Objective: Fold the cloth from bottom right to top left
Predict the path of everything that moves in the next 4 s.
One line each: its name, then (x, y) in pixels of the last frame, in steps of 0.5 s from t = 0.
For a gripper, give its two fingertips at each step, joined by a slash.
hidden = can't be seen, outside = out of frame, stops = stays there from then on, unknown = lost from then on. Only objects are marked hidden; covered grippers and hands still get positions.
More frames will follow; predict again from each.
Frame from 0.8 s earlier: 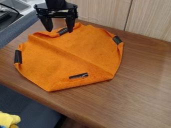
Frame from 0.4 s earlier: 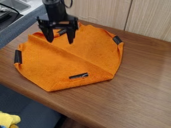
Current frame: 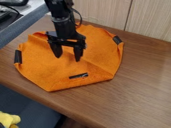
orange cloth: (69, 57) (69, 57) (69, 57) (69, 58) (68, 58) (68, 55) (66, 52) (64, 51) (62, 50)
black robot gripper: (58, 58)/(77, 61) (66, 69)/(84, 76) (71, 77)/(87, 84) (73, 79)/(83, 83) (75, 82)/(79, 83) (76, 68)/(80, 68) (73, 57)/(78, 58) (65, 52)/(69, 53) (56, 47)/(61, 48)

